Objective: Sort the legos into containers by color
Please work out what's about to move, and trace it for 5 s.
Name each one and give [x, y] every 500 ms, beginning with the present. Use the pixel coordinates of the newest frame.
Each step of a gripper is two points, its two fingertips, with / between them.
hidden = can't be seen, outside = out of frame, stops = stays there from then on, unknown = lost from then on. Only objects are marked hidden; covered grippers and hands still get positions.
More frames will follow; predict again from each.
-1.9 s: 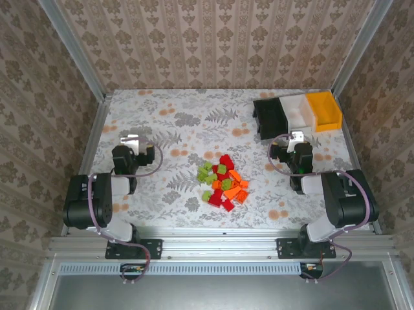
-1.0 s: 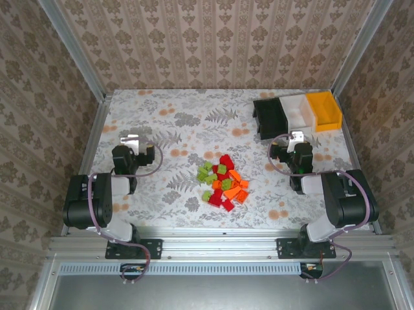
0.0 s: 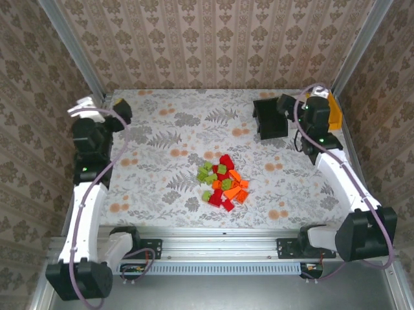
black bin: [270, 118] [270, 118] [259, 118] [235, 121] [235, 121] [234, 121] [228, 123] [213, 128] [198, 132] [190, 135] [190, 135]
white bin: [298, 114] [298, 114] [287, 117] [263, 121] [263, 121] [263, 122] [256, 123] [242, 128] [227, 133] [219, 135] [219, 135]
yellow bin: [325, 111] [325, 111] [314, 115] [292, 123] [292, 123] [292, 123] [285, 125] [271, 129] [256, 133] [248, 135] [248, 135]
robot's left gripper: [96, 110]/[121, 101] [123, 122]/[134, 113] [148, 126]/[158, 118] [165, 130]/[176, 124] [207, 123]/[218, 120] [216, 123]/[226, 123] [217, 127]/[219, 127] [199, 133]/[202, 133] [180, 139]/[182, 139] [170, 141]/[185, 141] [154, 118]/[172, 108]
robot's right gripper: [285, 98]/[307, 106] [260, 120]/[276, 123] [244, 126]/[252, 126] [205, 134]/[215, 131] [262, 129]/[275, 133] [268, 136]/[282, 141] [268, 144]/[281, 149] [268, 143]/[282, 148] [264, 152]/[279, 155] [258, 159]/[273, 160] [237, 175]/[246, 173]

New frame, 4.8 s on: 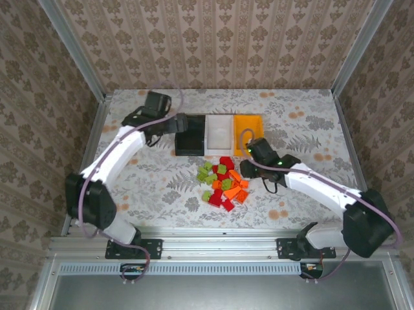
orange sloped lego: [235, 175] [235, 175] [235, 175] [235, 175] hidden hidden hidden hidden [249, 142] [249, 142] hidden
robot's left gripper: [158, 126]/[181, 123] [165, 129]/[177, 117] [164, 125]/[174, 112] [170, 123]/[179, 107] [180, 126]/[189, 111] [181, 125]/[189, 110] [185, 127]/[194, 113] [187, 128]/[196, 113] [178, 125]/[184, 109] [194, 133]/[202, 118] [191, 134]/[199, 118]
robot's right gripper: [244, 168]/[253, 166] [226, 162]/[235, 160] [219, 153]/[227, 152] [232, 169]/[241, 167] [232, 179]/[240, 176] [233, 176]/[238, 174] [237, 168]/[242, 166] [244, 133]/[249, 132] [244, 136]/[256, 134] [223, 177]/[236, 173] [217, 171]/[230, 169]

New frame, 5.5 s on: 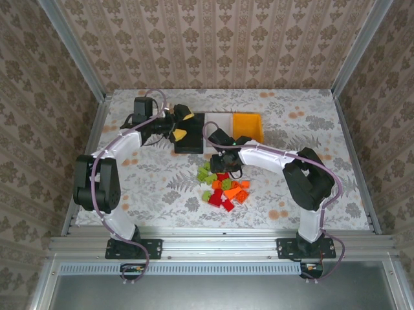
red lego: hidden hidden hidden [233, 164] [233, 164] [233, 164] [233, 164] hidden hidden hidden [190, 140]
robot's left gripper: [186, 132]/[193, 115] [186, 132]/[193, 115] [186, 132]/[193, 115] [177, 130]/[183, 113] [171, 128]/[176, 111] [185, 133]/[192, 116] [178, 131]/[187, 116] [176, 132]/[186, 117] [156, 129]/[163, 113] [160, 131]/[164, 113] [178, 138]/[185, 124]
robot's right gripper: [215, 169]/[226, 168] [216, 171]/[225, 170] [219, 169]/[227, 167] [219, 145]/[227, 143] [213, 133]/[223, 132] [223, 135]/[236, 133] [225, 164]/[239, 159] [234, 162]/[240, 159] [183, 142]/[190, 139] [181, 142]/[194, 136] [214, 155]/[226, 151]

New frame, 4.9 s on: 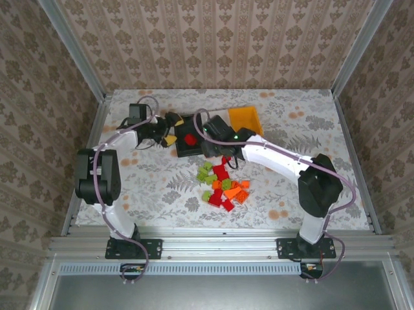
red rounded lego: [226, 159] hidden hidden hidden hidden [197, 145] hidden hidden hidden hidden [195, 145]
robot's left gripper: [176, 137]/[182, 122] [177, 135]/[187, 123] [180, 134]/[190, 122] [184, 135]/[195, 123] [143, 126]/[152, 112] [151, 124]/[159, 110] [194, 133]/[205, 123] [211, 147]/[224, 138] [211, 147]/[224, 138] [205, 143]/[217, 134] [184, 133]/[194, 121]
robot's right gripper: [208, 148]/[219, 144] [216, 159]/[231, 161] [218, 155]/[229, 157] [230, 160]/[234, 161] [194, 134]/[199, 133] [188, 138]/[198, 135] [226, 163]/[241, 159] [240, 178]/[251, 178] [242, 182]/[252, 182] [247, 164]/[254, 164] [244, 126]/[252, 126]

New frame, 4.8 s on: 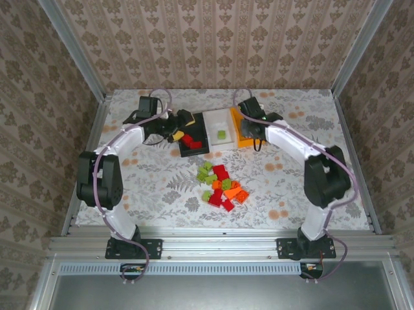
robot's left gripper: [184, 134]/[194, 122] [185, 134]/[195, 121] [199, 137]/[209, 126] [195, 135]/[205, 123] [197, 135]/[207, 123] [199, 136]/[209, 125] [199, 137]/[209, 125] [199, 137]/[209, 125] [199, 137]/[209, 125] [199, 137]/[209, 125] [186, 131]/[195, 118]
robot's right gripper: [248, 130]/[255, 130] [244, 122]/[257, 123] [226, 170]/[239, 167] [228, 192]/[245, 186] [224, 193]/[242, 186] [228, 201]/[245, 191] [230, 193]/[245, 184] [229, 195]/[244, 186] [229, 194]/[244, 186] [231, 193]/[244, 186] [236, 159]/[249, 154]

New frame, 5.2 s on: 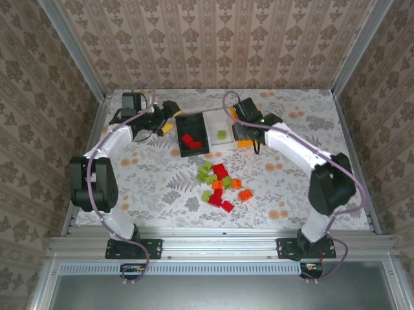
red square lego: [218, 169] [218, 169] [218, 169] hidden hidden hidden hidden [195, 141] stops
robot's left gripper: [174, 125]/[182, 111] [171, 123]/[178, 109] [172, 124]/[180, 110] [182, 128]/[190, 114] [182, 128]/[190, 114] [180, 128]/[188, 113] [153, 126]/[157, 108] [153, 124]/[156, 107] [162, 125]/[166, 108] [195, 138]/[204, 124] [195, 137]/[204, 123]
robot's right gripper: [239, 132]/[254, 129] [242, 120]/[257, 117] [234, 127]/[250, 123] [212, 168]/[227, 162] [216, 169]/[229, 165] [219, 160]/[229, 157] [191, 134]/[201, 131] [184, 134]/[195, 130] [192, 139]/[205, 134] [224, 173]/[236, 168] [222, 181]/[232, 177]

